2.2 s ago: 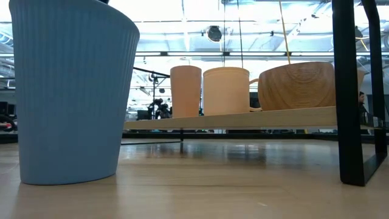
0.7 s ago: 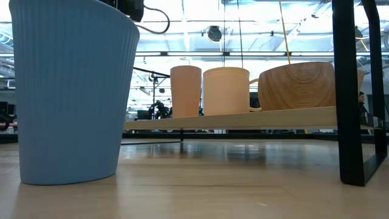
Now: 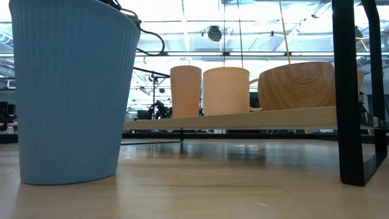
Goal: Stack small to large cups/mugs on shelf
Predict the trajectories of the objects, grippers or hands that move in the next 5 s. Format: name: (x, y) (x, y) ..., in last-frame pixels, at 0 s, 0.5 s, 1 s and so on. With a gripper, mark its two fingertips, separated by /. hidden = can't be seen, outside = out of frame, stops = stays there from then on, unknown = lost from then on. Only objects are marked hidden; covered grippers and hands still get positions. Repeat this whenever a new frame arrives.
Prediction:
translucent turquoise tumbler: hidden hidden hidden hidden hidden (143, 16) (158, 0) hidden hidden hidden hidden
robot's left gripper: (102, 90)/(95, 88) (101, 93)/(98, 93) (98, 93)/(98, 93) (98, 79)/(98, 79) (112, 38)/(112, 38) outside outside outside outside outside outside

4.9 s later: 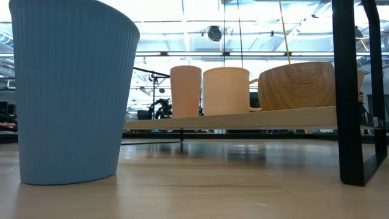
translucent turquoise tumbler: hidden hidden hidden hidden hidden (169, 2) (158, 21) (146, 38) (141, 56) (144, 64) (148, 71)
robot's left gripper: outside outside outside outside outside outside outside (125, 1)/(125, 0) (124, 22)/(123, 22) (127, 34)/(126, 34) (136, 39)/(136, 38)

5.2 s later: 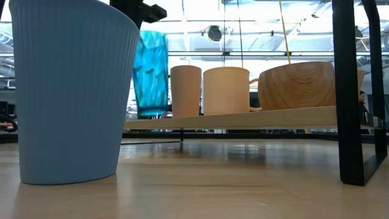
robot's left gripper: (136, 40)/(135, 40) (132, 49)/(130, 49) (139, 49)/(135, 48) (143, 50)/(136, 48) (149, 40)/(138, 37) outside outside outside outside outside outside

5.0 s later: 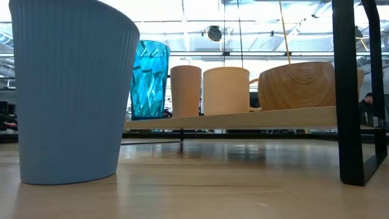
ribbed gray-blue cup: (72, 90) (72, 90) (72, 90) (72, 90) (68, 81) (76, 59) (109, 36) (142, 14) (168, 0) (180, 0) (179, 0)

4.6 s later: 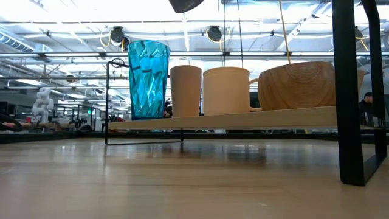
ribbed gray-blue cup: (180, 0) (178, 0) (177, 0) (176, 0) (174, 7) (171, 25) (174, 58) (176, 67) (178, 72) (176, 76) (177, 78)
robot's left gripper: outside outside outside outside outside outside (165, 22)/(164, 22) (170, 35)/(170, 34) (171, 36)/(170, 35) (168, 45)/(168, 45) (174, 45)/(171, 44)

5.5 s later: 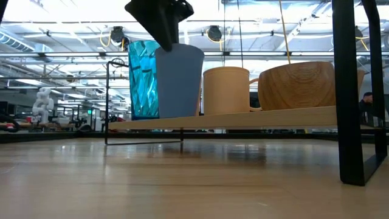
robot's left gripper: (179, 44)/(173, 41) (183, 38)/(174, 33) outside outside outside outside outside outside outside outside outside

